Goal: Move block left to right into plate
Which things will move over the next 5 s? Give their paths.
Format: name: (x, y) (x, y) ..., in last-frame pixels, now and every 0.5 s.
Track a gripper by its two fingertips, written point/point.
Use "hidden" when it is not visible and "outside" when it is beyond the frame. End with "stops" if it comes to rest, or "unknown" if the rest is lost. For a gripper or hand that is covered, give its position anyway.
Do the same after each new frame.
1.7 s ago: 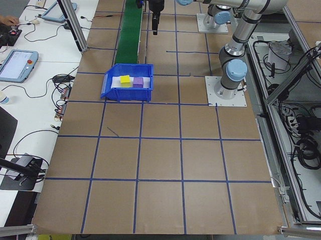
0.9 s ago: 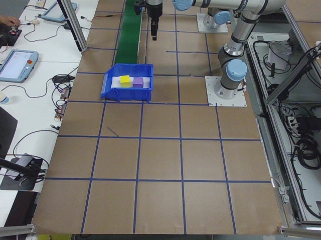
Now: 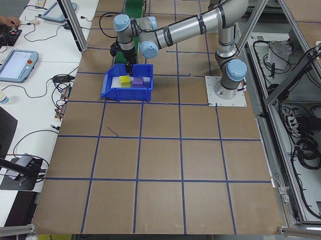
purple block: (138, 83) (138, 83) (138, 81) (137, 72) (136, 63) (133, 53) (129, 48) (128, 50) (127, 51) (128, 49) hidden
robot's left gripper: (131, 74)/(135, 64) (133, 83)/(136, 73) (135, 87)/(137, 79) (136, 85)/(137, 82) (136, 73)/(137, 70) (131, 51)/(132, 48) (125, 52)/(125, 49) (125, 56)/(126, 46) (126, 53)/(128, 43) (125, 51)/(127, 42) (121, 67)/(121, 57)

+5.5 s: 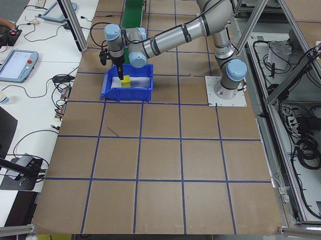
purple block: hidden hidden hidden (130, 34) hidden hidden hidden hidden hidden hidden (132, 17)
yellow block: (125, 82) (125, 81) (124, 81) (124, 80) (125, 67) (126, 55) (126, 46) (127, 49) (127, 51) (128, 49) (128, 46)
robot's left gripper: (122, 79)/(121, 68) (123, 84)/(121, 74) (126, 84)/(124, 79) (124, 82)/(123, 79) (125, 71)/(124, 68) (125, 50)/(125, 47) (127, 47)/(128, 45) (128, 52)/(129, 46) (126, 54)/(128, 45) (129, 45)/(131, 35) (144, 39)/(146, 29)
robot's right gripper: outside outside outside outside outside outside outside outside outside outside (136, 1)/outside

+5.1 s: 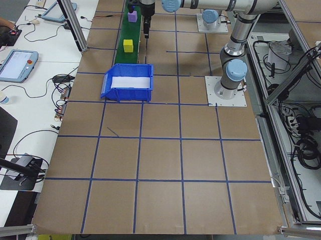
purple block: (132, 17) (133, 14) (133, 12) (133, 10) (134, 7) (134, 4) (134, 2) hidden hidden hidden hidden
yellow block: (128, 46) (129, 43) (129, 40) (129, 38) (130, 35) (130, 32) (130, 29) (131, 27) (131, 24) (132, 22) (132, 20)
robot's left gripper: (146, 38)/(148, 28) (155, 37)/(156, 27) (155, 37)/(156, 28) (154, 37)/(156, 27) stops
robot's right gripper: (136, 1)/outside (135, 2)/(138, 0) (132, 3)/(135, 1) (132, 6)/(135, 3) (132, 8)/(135, 6) (134, 8)/(136, 7) outside outside outside outside outside

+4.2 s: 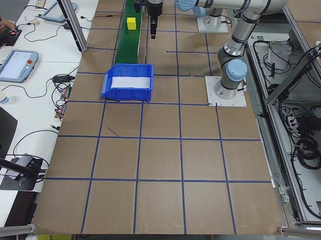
yellow block: (131, 23) (132, 21) (132, 19) (132, 16) (133, 14) (133, 12) (134, 9) (134, 7) hidden hidden hidden
robot's right gripper: outside outside outside outside outside (131, 7)/(132, 3) (131, 13)/(132, 10) (133, 12)/(134, 10) outside outside outside

